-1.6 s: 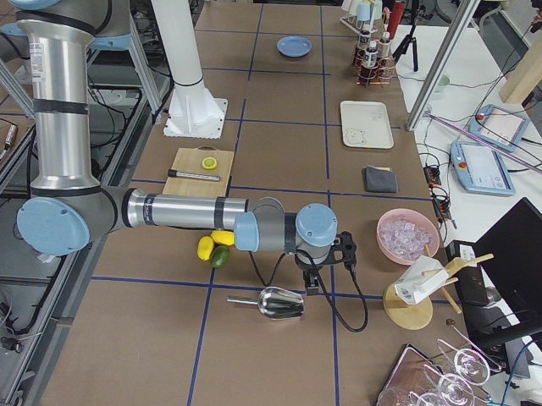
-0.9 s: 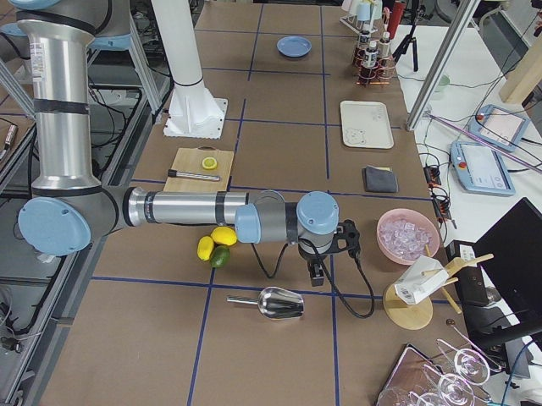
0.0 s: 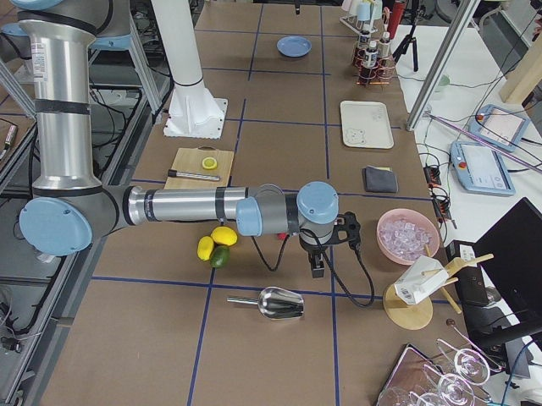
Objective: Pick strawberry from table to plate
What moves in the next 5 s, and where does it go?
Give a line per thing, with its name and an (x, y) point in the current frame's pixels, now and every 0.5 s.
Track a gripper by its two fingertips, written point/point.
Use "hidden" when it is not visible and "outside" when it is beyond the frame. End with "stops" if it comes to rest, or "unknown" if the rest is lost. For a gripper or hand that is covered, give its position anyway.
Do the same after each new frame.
blue plate: (294, 47) (294, 47) (294, 47) (294, 47) (294, 46) (293, 46) (297, 56) (303, 71) (303, 89) (288, 111) (285, 116)
left gripper: (297, 14)/(297, 11) (296, 24)/(296, 20) (294, 34)/(294, 30) (294, 38)/(294, 34) (294, 40)/(294, 38) (293, 37)/(293, 35) (295, 46)/(295, 45) (299, 61)/(299, 59) (297, 78)/(297, 76) (282, 100)/(282, 98) (289, 93)/(289, 90)
right gripper: (318, 277)/(318, 268) (319, 275)/(318, 267) (319, 274)/(318, 266) (320, 272)/(319, 264) (320, 270)/(320, 262) (323, 268)/(322, 260) (325, 266)/(324, 258) (327, 264)/(326, 256) (328, 263)/(327, 255) (326, 262)/(325, 254) (325, 256)/(324, 249)

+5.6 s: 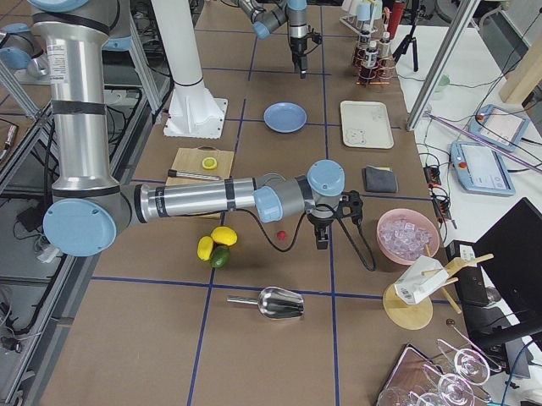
left gripper: (303, 78)/(303, 74) (313, 56)/(313, 52) (315, 53)/(315, 49) (316, 50)/(316, 46) (317, 44)/(317, 40) (318, 38)/(318, 34) (319, 31)/(319, 28) (320, 18)/(320, 14) (320, 11)/(320, 8) (320, 8)/(320, 5) outside
right gripper: (323, 249)/(322, 241) (304, 240)/(304, 233) (295, 241)/(295, 234) (286, 242)/(286, 235) (290, 219)/(290, 212) (299, 186)/(299, 182) (306, 154)/(306, 152) (293, 129)/(293, 127) (287, 118)/(287, 116) stops

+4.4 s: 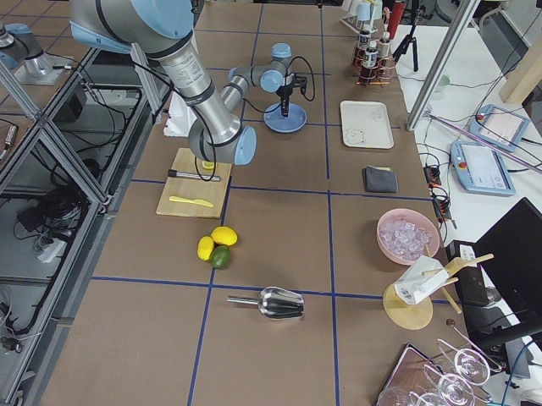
right gripper: (285, 117)/(285, 114) (286, 118)/(286, 115) (287, 120)/(287, 115) (300, 140)/(300, 134) (314, 171)/(314, 165) (324, 213)/(323, 206) (321, 251)/(320, 243) (317, 283)/(316, 275) (309, 296)/(308, 287) (303, 303)/(302, 294) (298, 304)/(298, 295)

